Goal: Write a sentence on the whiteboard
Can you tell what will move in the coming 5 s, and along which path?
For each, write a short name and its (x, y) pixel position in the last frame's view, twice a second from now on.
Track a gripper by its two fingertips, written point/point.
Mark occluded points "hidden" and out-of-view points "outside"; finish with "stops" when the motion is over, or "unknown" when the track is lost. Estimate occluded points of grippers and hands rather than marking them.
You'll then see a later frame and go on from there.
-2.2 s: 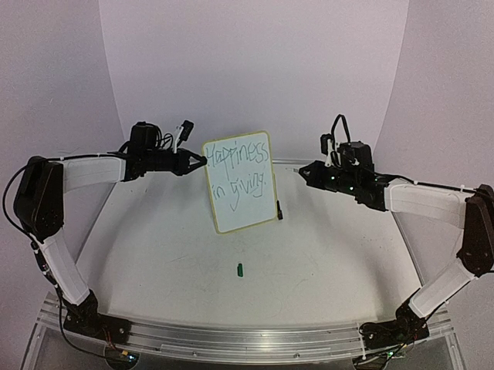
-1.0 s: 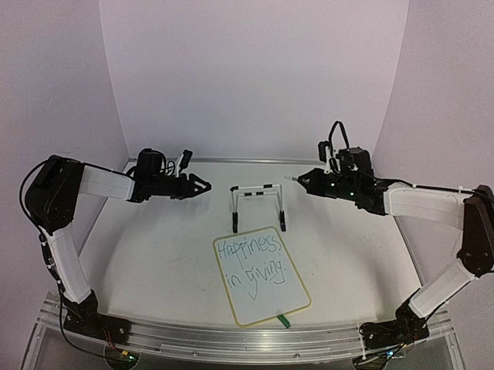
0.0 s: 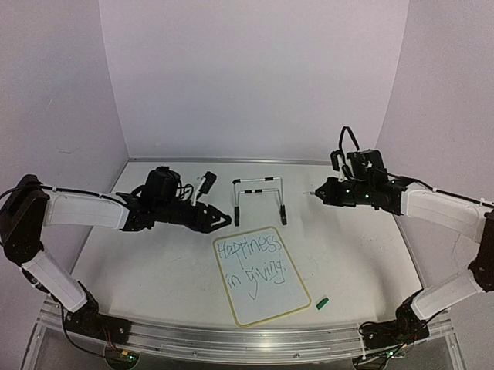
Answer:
green marker cap: (322, 303) (322, 303) (322, 303) hidden hidden hidden (289, 257) (264, 247) stops
white marker pen: (322, 193) (349, 186) (355, 186) (357, 190) (358, 193) (357, 196) (342, 195) (303, 220) (292, 233) (290, 236) (288, 238)
left gripper: (231, 222)/(231, 218) (296, 296)/(298, 291) (318, 317)/(320, 309) (323, 316)/(319, 307) (322, 313)/(319, 307) (317, 304)/(315, 299) (286, 263)/(283, 259) (260, 253)/(259, 249) (258, 253)/(257, 249) stops
right gripper: (315, 194)/(316, 191) (343, 185)/(343, 182) (349, 186)/(350, 183) (351, 189)/(352, 186) (353, 192)/(354, 189) (352, 195)/(353, 192) (339, 196)/(340, 193) (308, 218)/(307, 215) (299, 231)/(298, 228) (297, 234)/(296, 230) (295, 237)/(293, 233)

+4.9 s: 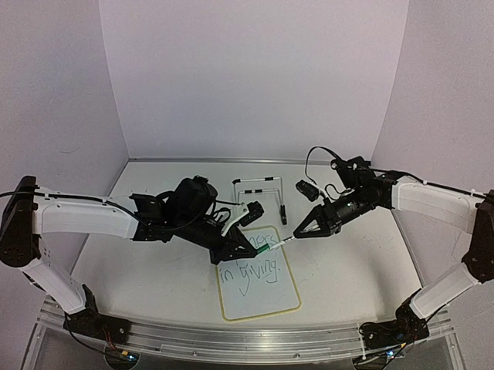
green marker cap: (262, 249) (261, 251) (260, 251) (258, 252) (256, 253) (256, 254) (256, 254) (256, 255) (255, 257) (257, 255) (259, 252)
white marker pen: (288, 239) (286, 237) (285, 239) (284, 238) (283, 237) (282, 238) (280, 241) (279, 245) (276, 247) (274, 246) (273, 244)
left gripper: (257, 254)/(256, 251) (255, 257)/(255, 253) (255, 256)/(254, 252) (253, 257)/(252, 254) (251, 259)/(250, 255) (251, 259)/(249, 255) (251, 259)/(249, 255) (250, 260)/(249, 256) (249, 262)/(248, 258) (251, 259)/(250, 256) (254, 257)/(253, 253)
right gripper: (295, 237)/(293, 234) (294, 234)/(293, 230) (293, 237)/(291, 233) (293, 235)/(290, 231) (293, 234)/(290, 231) (291, 236)/(289, 232) (290, 238)/(287, 234) (288, 242)/(286, 238) (285, 244)/(283, 240) (282, 243)/(280, 239) (280, 241)/(278, 238)

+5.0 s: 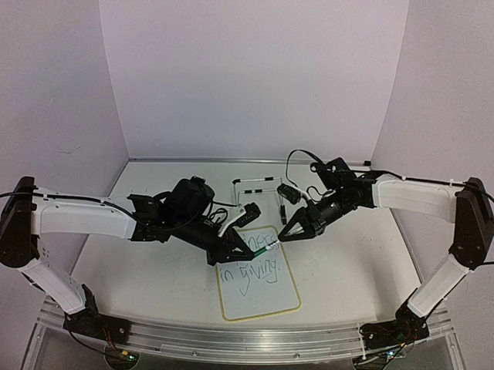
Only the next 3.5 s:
green marker cap: (259, 251) (259, 254) (261, 247) (303, 231) stops
white marker pen: (272, 244) (272, 247) (274, 240) (316, 226) (318, 227) stops
left gripper: (255, 257)/(253, 253) (254, 261)/(253, 256) (259, 253)/(254, 242) (236, 237)/(231, 230) (227, 232)/(224, 227) (213, 228)/(210, 222) (152, 193)/(143, 181) (130, 200)/(127, 184)
right gripper: (280, 241)/(278, 237) (279, 244)/(277, 240) (280, 239)/(278, 235) (318, 227)/(316, 224) (337, 228)/(324, 219) (357, 224)/(333, 214) (367, 203)/(350, 199) (368, 215)/(362, 203)

